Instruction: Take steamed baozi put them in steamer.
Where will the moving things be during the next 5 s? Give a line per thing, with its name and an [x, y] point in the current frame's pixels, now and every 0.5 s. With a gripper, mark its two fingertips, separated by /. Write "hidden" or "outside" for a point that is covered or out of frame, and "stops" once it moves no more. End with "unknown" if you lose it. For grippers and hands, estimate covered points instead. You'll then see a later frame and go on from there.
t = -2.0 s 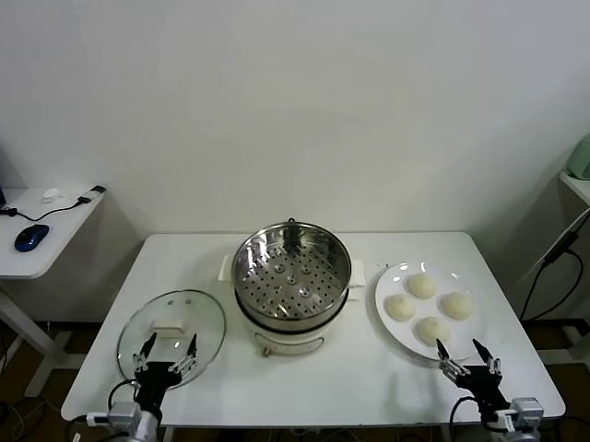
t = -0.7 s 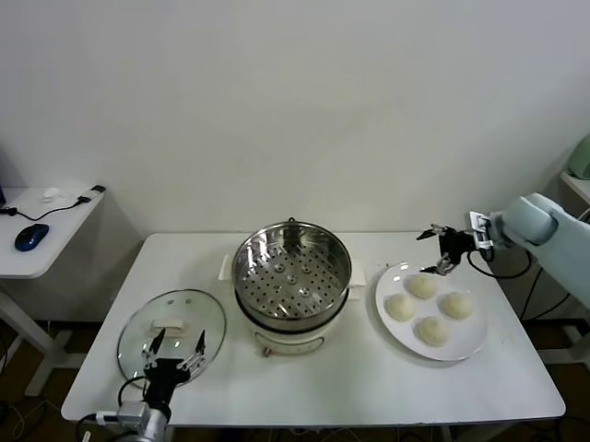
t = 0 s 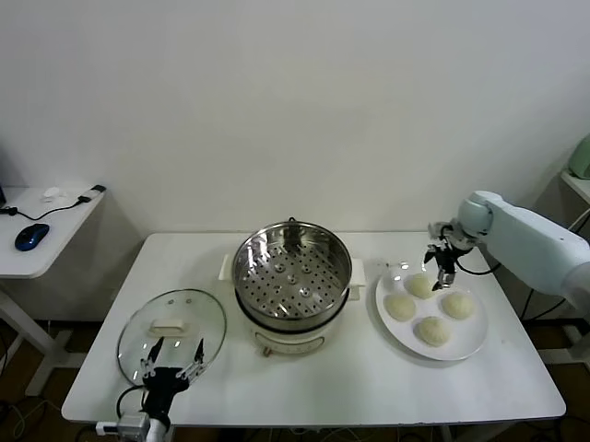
white baozi: [421, 285] [421, 285] [394, 248] [367, 210] [321, 232] [294, 247] [293, 249] stops
robot's left gripper: [163, 337]/[202, 339] [167, 339]/[205, 341] [169, 339]/[208, 341] [172, 339]/[211, 342] [167, 341]/[208, 343] [168, 345]/[209, 347] [170, 345]/[211, 347] [170, 338]/[212, 340] [169, 336]/[210, 338] [169, 342]/[210, 343] [169, 343]/[210, 343]
robot's right gripper: [427, 266]/[433, 293] [426, 274]/[430, 298] [421, 260]/[425, 278] [339, 205]/[354, 224] [291, 235]/[314, 244] [286, 244]/[308, 250] [278, 242]/[309, 252] [322, 207]/[350, 228] [404, 257]/[417, 288] [408, 286]/[414, 316] [403, 294]/[406, 318]

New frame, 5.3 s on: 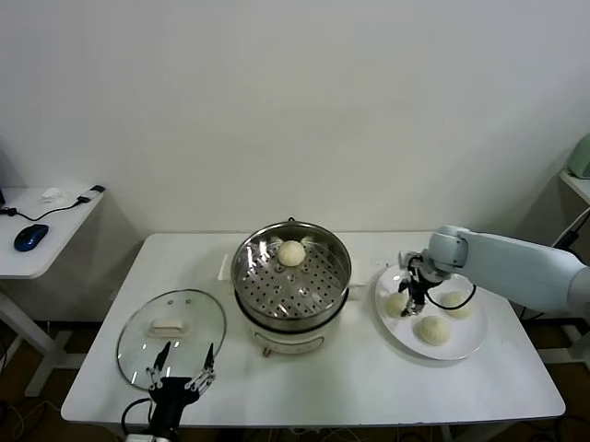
white baozi: [399, 305] [358, 274] [301, 235] [266, 262] [262, 272] stops
white baozi: [433, 331] [433, 331] [433, 331] [433, 331] [433, 331] [433, 331] [433, 331] [433, 331] [433, 329] [418, 291] [362, 249]
robot's right gripper: [402, 292]/[405, 316] [390, 229]/[394, 254] [296, 229]/[300, 256] [265, 253]/[267, 278] [266, 259]/[268, 288] [312, 230]/[319, 262] [422, 269]/[432, 301] [437, 310]/[446, 342] [434, 317]/[441, 346] [426, 279]/[435, 304] [331, 225]/[353, 246]

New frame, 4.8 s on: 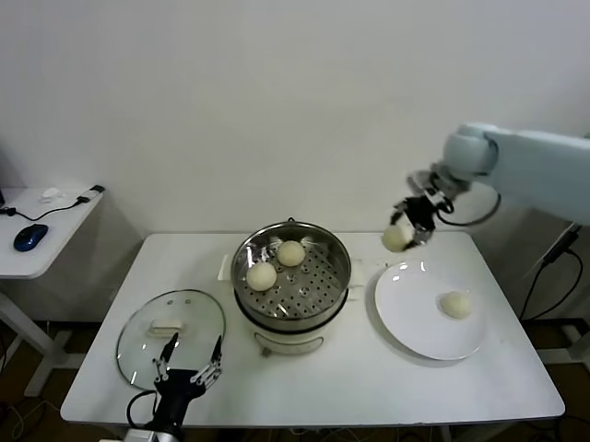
white baozi: [397, 238] [309, 266] [294, 297] [291, 301] stops
white baozi: [457, 305] [457, 305] [457, 305] [457, 305] [457, 305] [457, 305] [457, 305] [448, 287] [438, 270] [394, 264] [328, 266]
robot's right gripper: [379, 221]/[394, 246] [293, 266]/[322, 278] [279, 298]/[309, 303] [278, 285]/[314, 292] [367, 225]/[397, 248] [450, 265]/[466, 295] [462, 287]/[471, 317] [457, 291]/[464, 317] [450, 276]/[456, 297] [371, 219]/[377, 242] [318, 251]/[323, 274]

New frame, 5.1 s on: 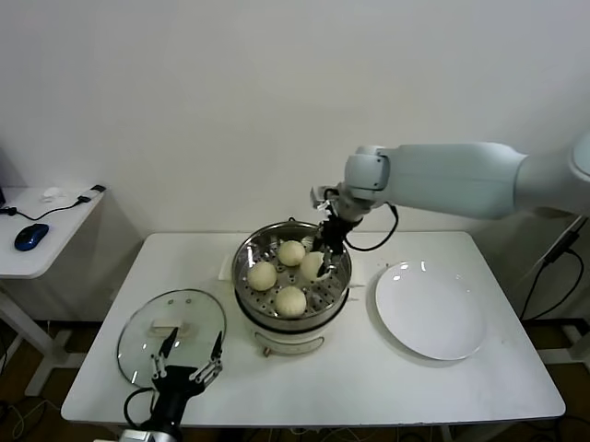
white baozi: [314, 266] [317, 275] stops
glass lid with white handle: [171, 340] [171, 340] [171, 340] [171, 340] [171, 340] [171, 340] [171, 340] [171, 340] [172, 339] [172, 338] [171, 322]
robot's left gripper: [177, 328]/[220, 331] [178, 328]/[220, 331] [177, 327]/[220, 330] [173, 323]/[216, 325] [166, 315]/[209, 318] [150, 310]/[194, 315] [130, 312]/[163, 326] [150, 321]/[165, 337] [153, 313]/[163, 330] [160, 311]/[166, 323] [161, 314]/[162, 316]
robot's right gripper: [316, 255]/[321, 278] [319, 264]/[325, 287] [308, 251]/[314, 281] [302, 173]/[292, 204] [384, 162]/[356, 182] [440, 243]/[408, 249] [447, 322]/[413, 324] [454, 339]/[419, 339] [455, 342]/[420, 342] [452, 345]/[417, 346] [448, 349]/[413, 350]

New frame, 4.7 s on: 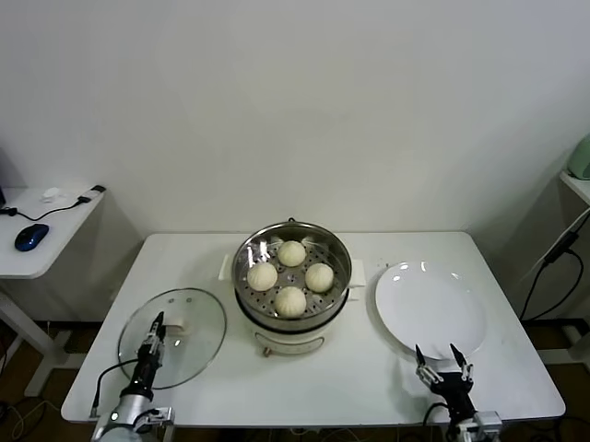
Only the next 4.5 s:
glass lid with white handle: [172, 338] [171, 312] [169, 286] [195, 265] [259, 261] [301, 262] [298, 268] [291, 271] stops
robot's left gripper: [162, 312]/[166, 320] [153, 311]/[154, 313] [128, 272]/[130, 274] [177, 236]/[178, 238] [248, 228]/[249, 230] [288, 232]/[289, 234] [292, 238]/[293, 240] [285, 243]/[286, 245] [287, 242]/[289, 254] [252, 234]/[274, 259]
robot's right gripper: [450, 347]/[415, 348] [450, 347]/[414, 348] [459, 338]/[423, 339] [460, 336]/[422, 338] [463, 338]/[426, 340] [470, 343]/[432, 344] [477, 345]/[439, 345] [476, 345]/[438, 346] [474, 345]/[435, 346] [473, 341]/[434, 341]

